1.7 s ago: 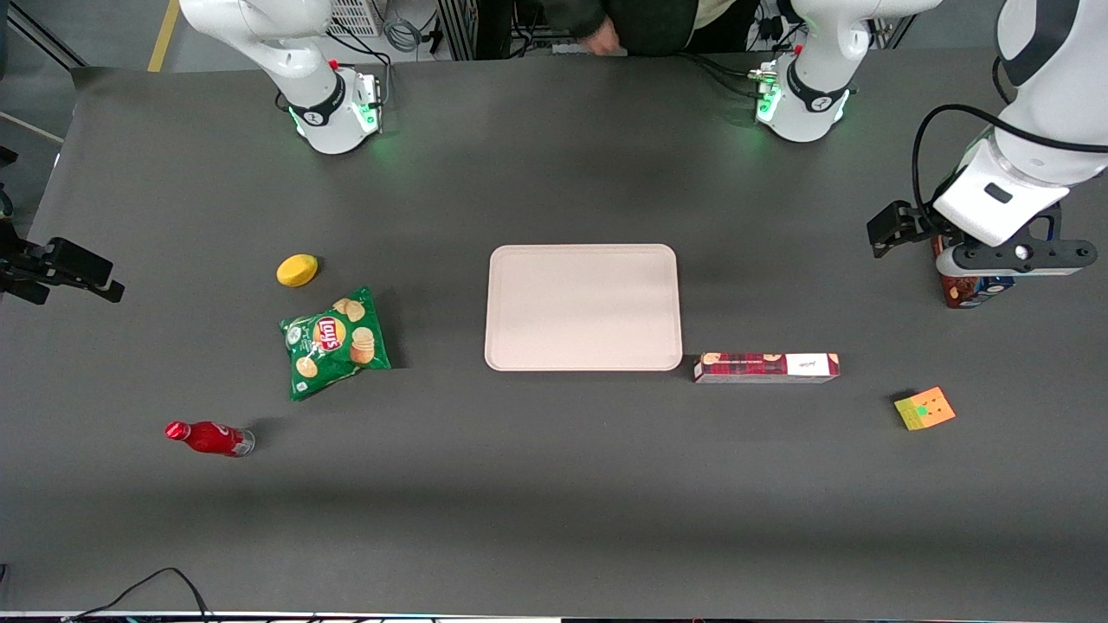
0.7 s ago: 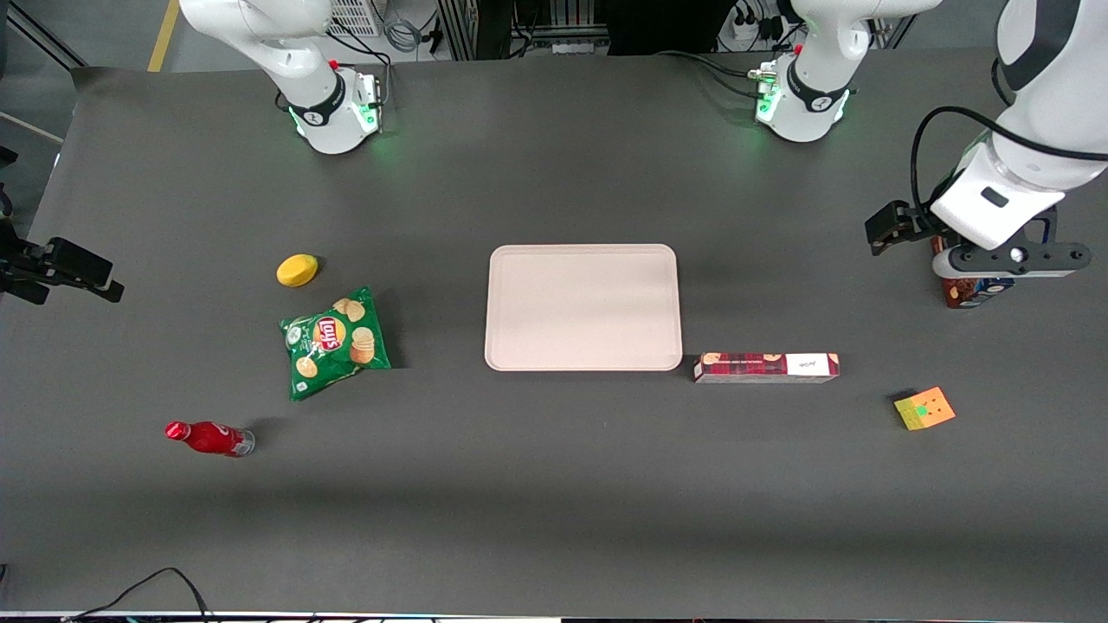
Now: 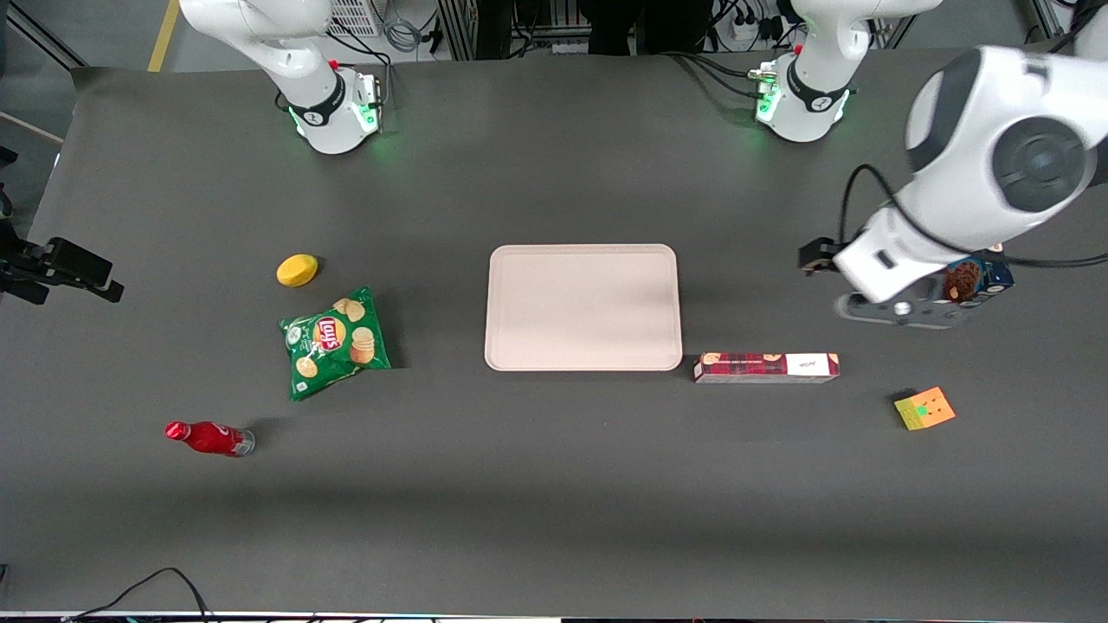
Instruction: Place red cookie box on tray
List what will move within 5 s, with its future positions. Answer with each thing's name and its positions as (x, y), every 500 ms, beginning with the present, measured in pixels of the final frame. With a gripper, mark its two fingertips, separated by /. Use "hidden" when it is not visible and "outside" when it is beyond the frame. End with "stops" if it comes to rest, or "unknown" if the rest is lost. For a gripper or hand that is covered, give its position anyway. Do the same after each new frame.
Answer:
red cookie box: (767, 367) (767, 367) (767, 367) (767, 367) (767, 367) (767, 367) (767, 367) (767, 370) (770, 377) (800, 384) (832, 367)
gripper: (814, 270)/(878, 276) (800, 288)/(841, 334) (809, 320)/(818, 376) (790, 318)/(795, 369) (770, 331)/(775, 379) (768, 338)/(774, 385) (762, 345)/(769, 391) (756, 352)/(762, 392) (756, 369)/(757, 382) (784, 384)/(786, 397) (838, 359)/(842, 375)

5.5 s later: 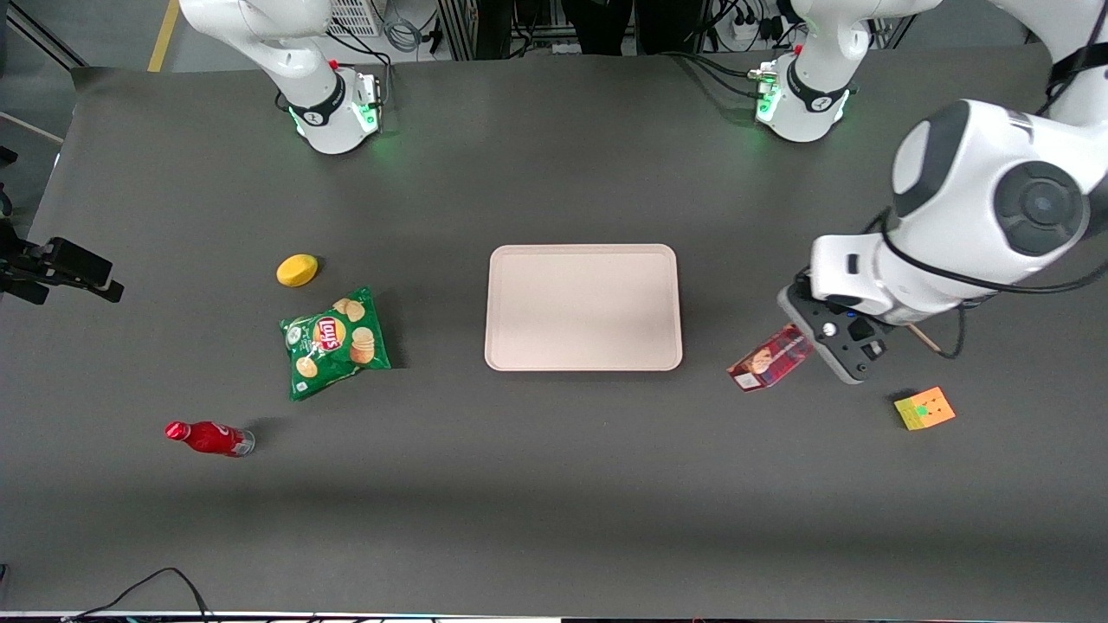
red cookie box: (824, 322) (731, 290) (649, 260) (645, 277) (647, 287) (649, 294) stops
gripper: (799, 326)/(810, 340) (711, 290)/(726, 297) (639, 266)/(654, 268) (638, 280)/(651, 282) (639, 288)/(652, 289) (638, 297)/(651, 297) (634, 297)/(647, 297) (635, 298)/(647, 298) (630, 301)/(664, 301) (620, 312)/(667, 312) (621, 279)/(679, 279)

